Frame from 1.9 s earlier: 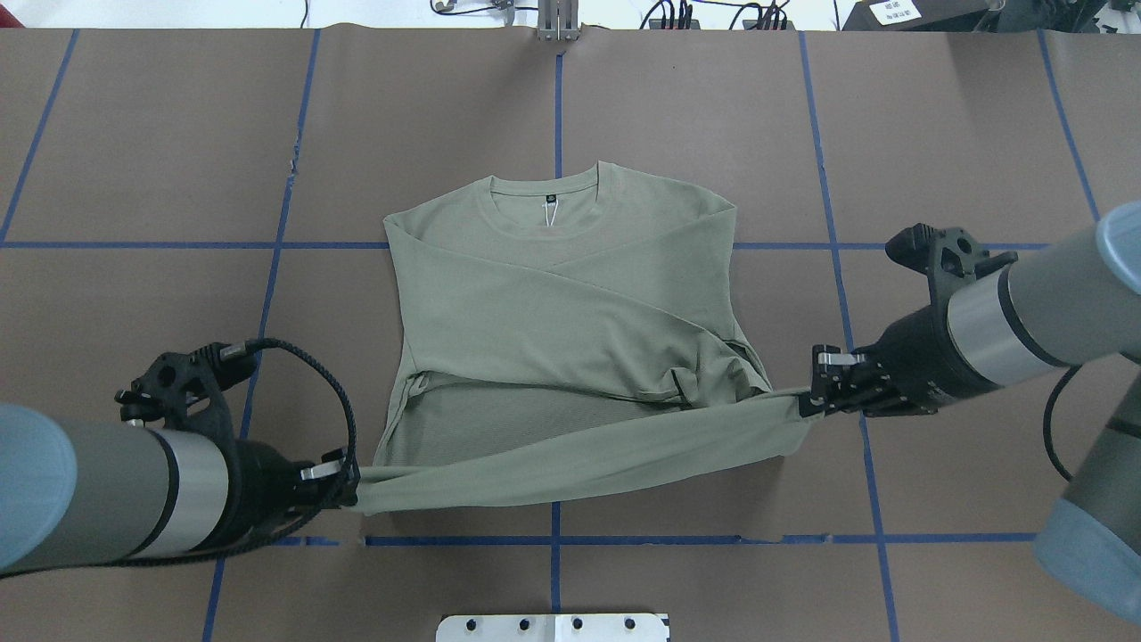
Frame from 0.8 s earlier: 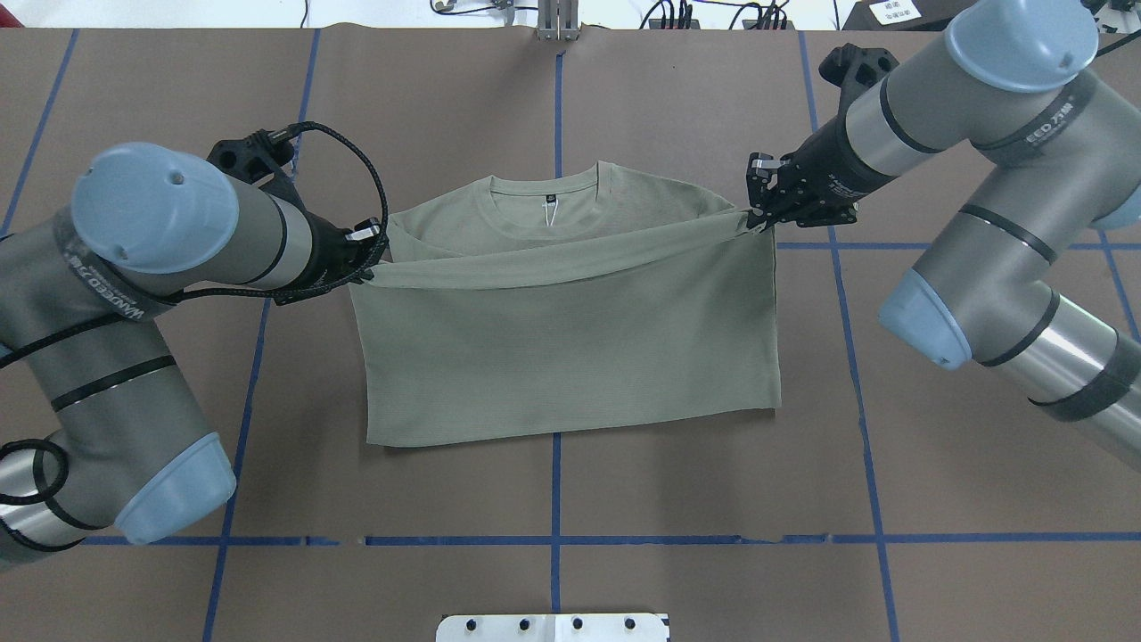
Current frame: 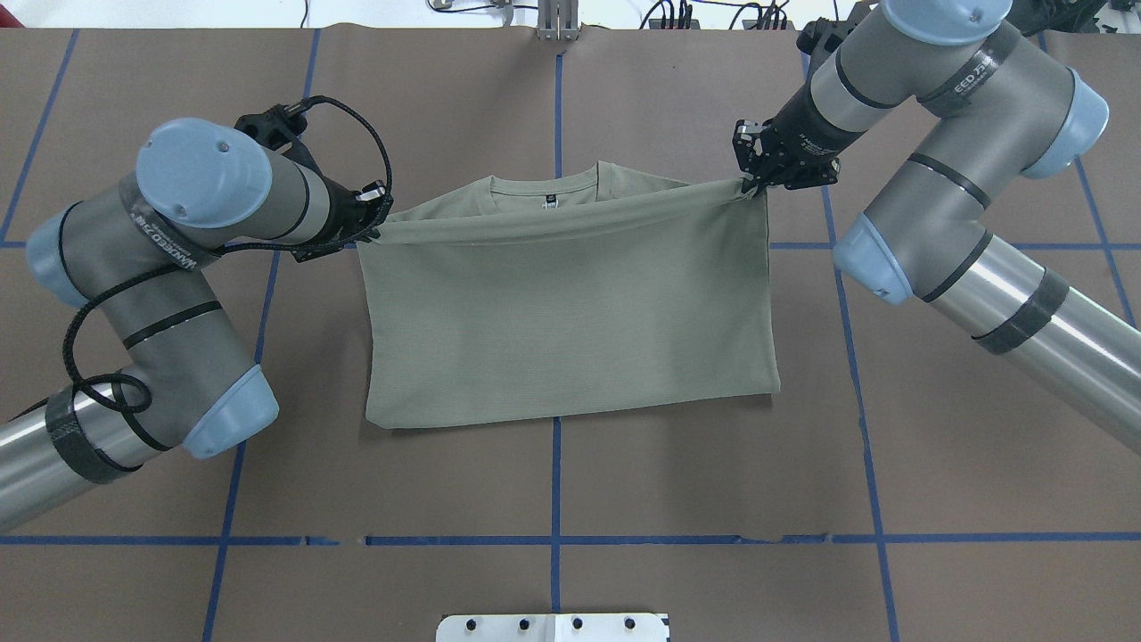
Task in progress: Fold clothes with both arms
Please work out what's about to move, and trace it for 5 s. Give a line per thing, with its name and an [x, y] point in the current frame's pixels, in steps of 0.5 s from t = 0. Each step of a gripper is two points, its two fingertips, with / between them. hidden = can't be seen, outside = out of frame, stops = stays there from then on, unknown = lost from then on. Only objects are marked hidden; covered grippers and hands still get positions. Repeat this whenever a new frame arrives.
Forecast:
robot's left gripper: [369, 234]/[373, 232] [370, 232]/[373, 230] [383, 227]/[387, 225] [383, 218]/[386, 216] [374, 205]/[377, 203] [374, 205]/[377, 202] [378, 205]/[382, 202] [354, 220]/[400, 189] [350, 220]/[405, 183] stops
robot's right gripper: [745, 188]/[748, 190] [739, 184]/[742, 186] [734, 181]/[737, 182] [722, 170]/[725, 172] [725, 170]/[728, 171] [725, 170]/[728, 171] [719, 172]/[723, 174] [697, 169]/[740, 184] [707, 212]/[769, 232] [738, 312]/[800, 328] [716, 341]/[778, 355]

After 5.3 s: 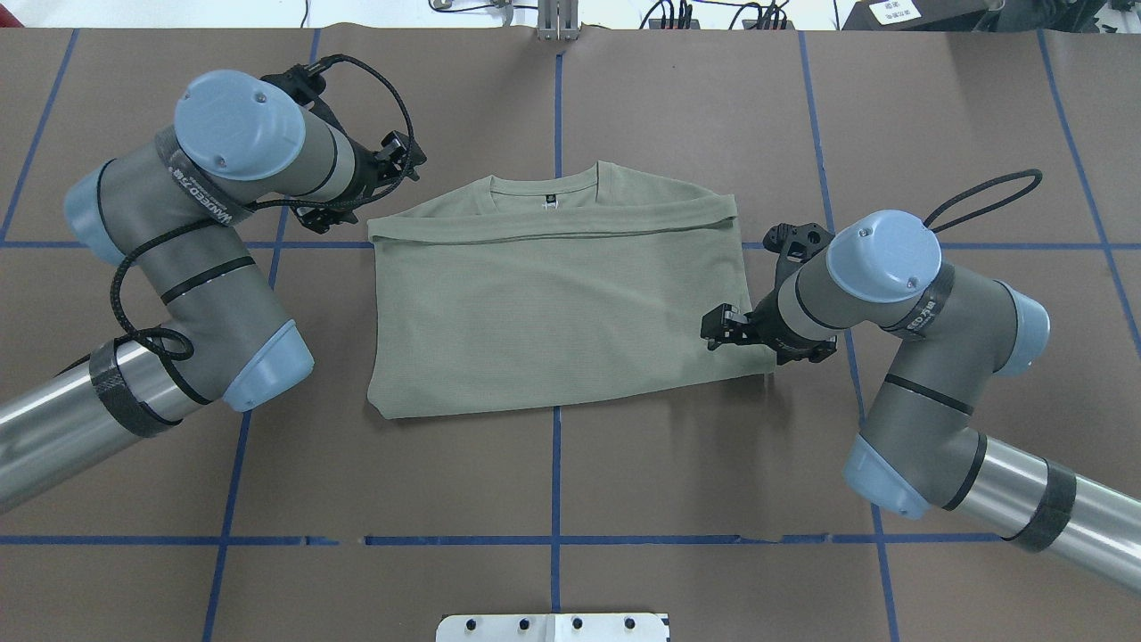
olive green shirt: [563, 292] [563, 292] [563, 292] [563, 292] [582, 304] [632, 343] [678, 402] [696, 439] [698, 446] stops
robot's left gripper: [355, 215]/[411, 176] [354, 214]/[410, 176] [355, 214]/[411, 176] [356, 213]/[412, 175] [359, 211]/[416, 172] [362, 209]/[419, 170] [359, 209]/[416, 169] [361, 214]/[419, 175] [376, 229]/[434, 192] [419, 328]/[479, 293] [462, 466]/[518, 423]
robot's right gripper: [713, 344]/[775, 357] [717, 347]/[779, 361] [714, 356]/[773, 370] [726, 365]/[747, 370] [742, 369]/[748, 370] [812, 425]/[819, 427] [831, 555]/[839, 557] [821, 635]/[831, 637] [793, 610]/[855, 625] [780, 478]/[853, 505] [794, 370]/[863, 400]

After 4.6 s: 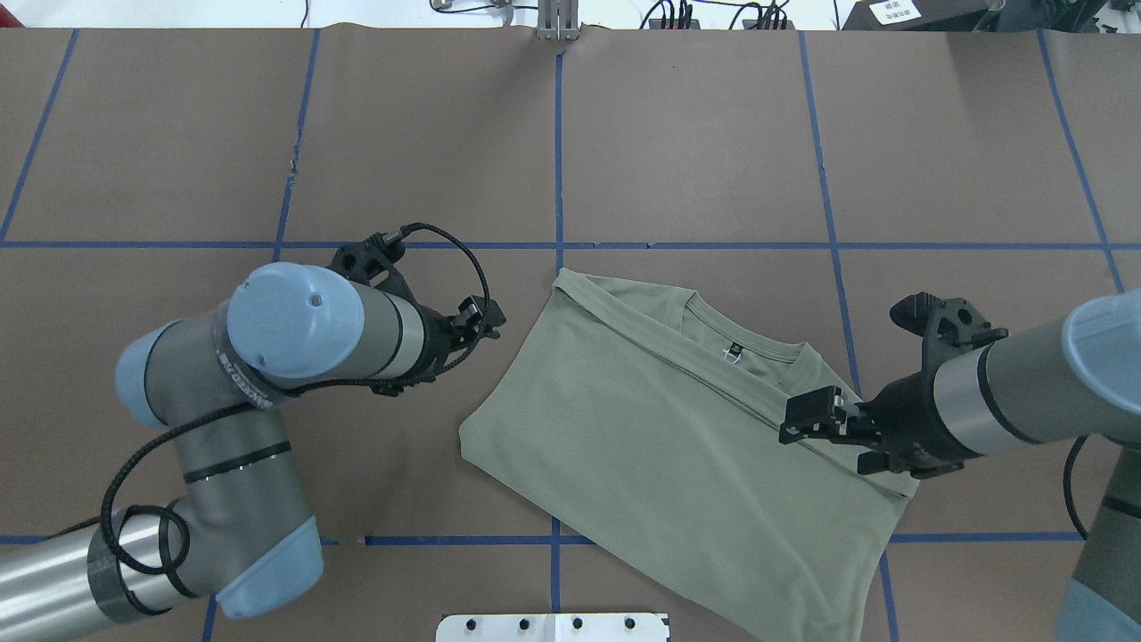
olive green shirt: [699, 448] [699, 448] [699, 448] [699, 448] [699, 448] [688, 439] [652, 407] [622, 366] [593, 326] [570, 296] [570, 296]
robot's left gripper: [433, 371]/[492, 333] [464, 475]/[519, 433] [463, 475]/[517, 435] [471, 470]/[514, 438] [490, 454]/[505, 443] [490, 420]/[493, 417] [460, 320]/[464, 318] [447, 236]/[451, 234] [476, 164]/[480, 161] [467, 142]/[487, 133] [452, 129]/[506, 106]
robot's right gripper: [783, 438]/[855, 466] [794, 358]/[863, 389] [794, 349]/[863, 381] [796, 346]/[865, 378] [798, 343]/[866, 376] [801, 339]/[869, 372] [808, 326]/[875, 361] [815, 314]/[881, 349] [811, 307]/[877, 342] [803, 301]/[869, 337] [791, 298]/[857, 332]

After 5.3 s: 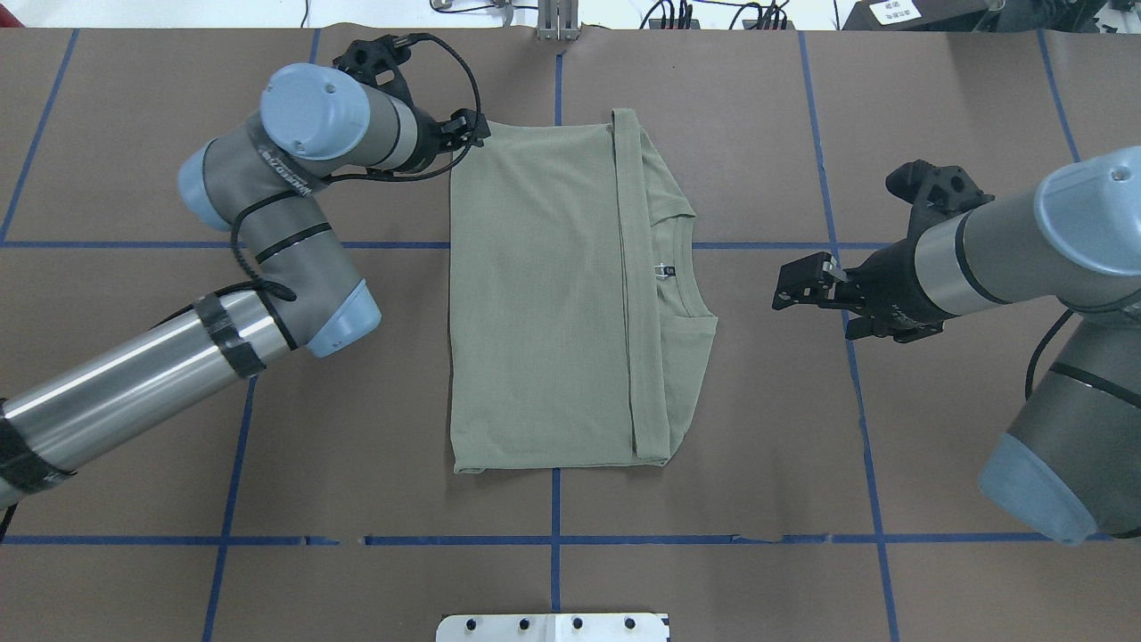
robot's left gripper: [418, 166]/[474, 143] [366, 212]/[429, 189] [336, 255]/[404, 232] [336, 264]/[404, 241] [338, 268]/[406, 246] [338, 269]/[407, 246] [342, 272]/[410, 250] [348, 274]/[416, 253] stops
robot's right gripper: [775, 303]/[842, 329] [701, 307]/[775, 319] [651, 363]/[723, 361] [617, 406]/[685, 395] [625, 423]/[691, 410] [632, 429]/[698, 413] [630, 429]/[696, 413] [633, 431]/[699, 416] [646, 429]/[712, 414] [701, 425]/[769, 410] [726, 397]/[796, 379]

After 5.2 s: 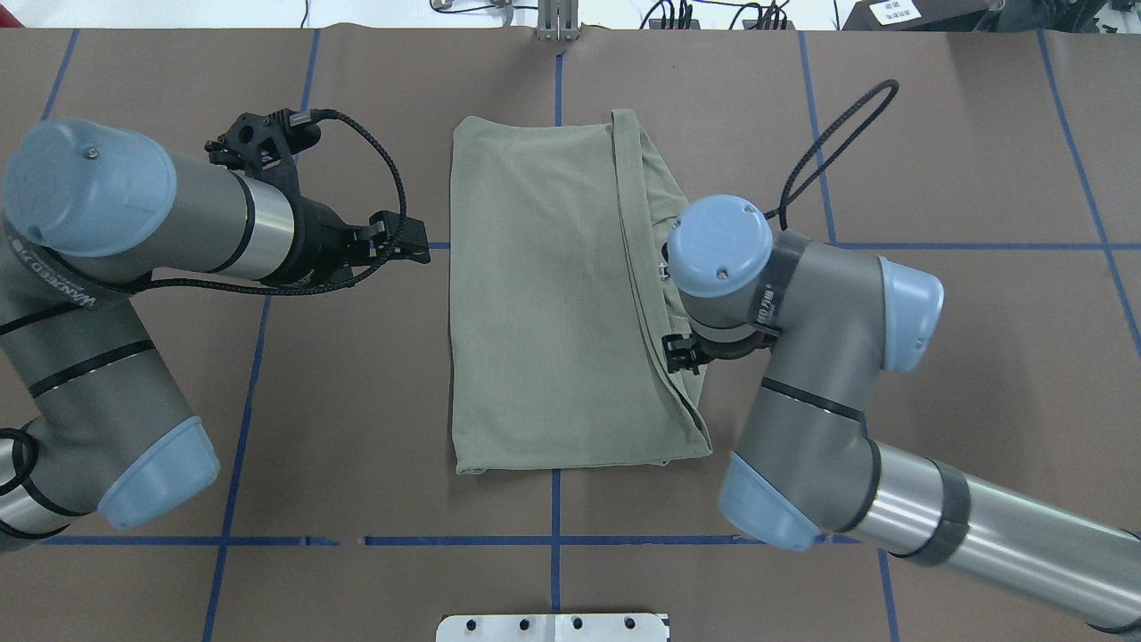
robot's right gripper: [700, 370]/[769, 351] [651, 340]/[716, 320] [641, 361]/[703, 340] [649, 370]/[710, 349] [664, 366]/[725, 346] [701, 348]/[762, 327] [710, 316]/[773, 295] [665, 280]/[728, 259] [638, 245]/[697, 226] [646, 233]/[703, 213] [653, 230]/[709, 210]

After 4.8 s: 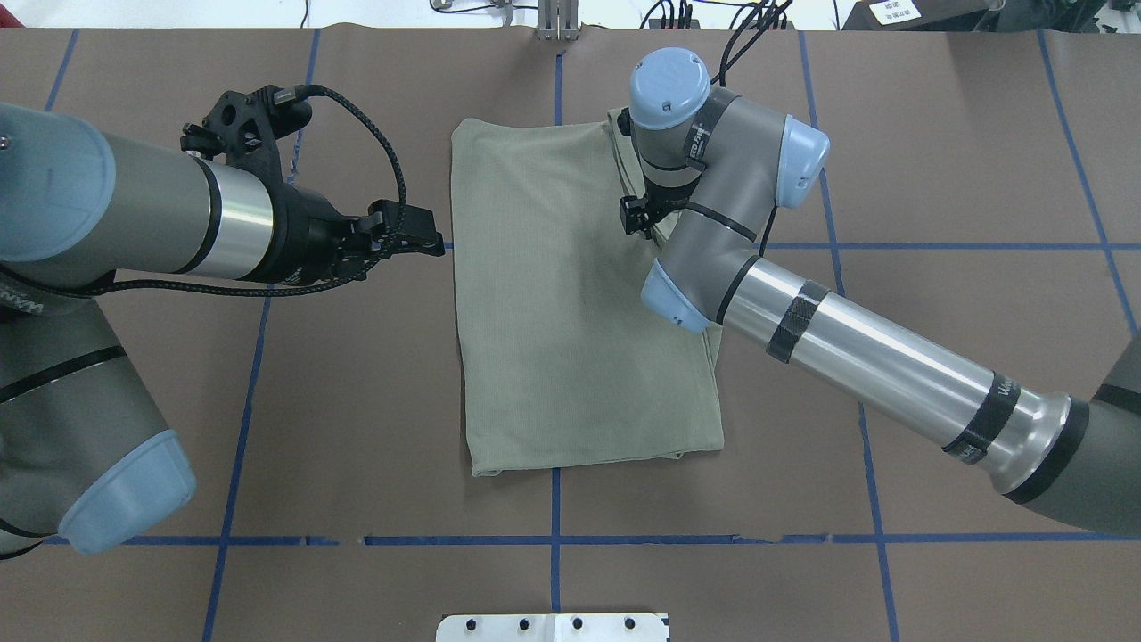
robot's left gripper: [367, 268]/[438, 246] [367, 268]/[438, 245] [371, 266]/[442, 243] [366, 267]/[437, 245] [365, 266]/[436, 244] [365, 265]/[436, 244] [366, 266]/[437, 244] [368, 264]/[439, 243] [368, 262]/[439, 240] [380, 290]/[451, 265] [431, 393]/[500, 367]
robot's right gripper: [650, 233]/[706, 213] [665, 214]/[722, 193] [684, 200]/[741, 179] [650, 175]/[708, 154] [629, 178]/[684, 157] [626, 179]/[679, 157] [634, 169]/[687, 147] [659, 156]/[713, 135] [672, 144]/[727, 123] [665, 131]/[723, 112] [698, 186]/[761, 171]

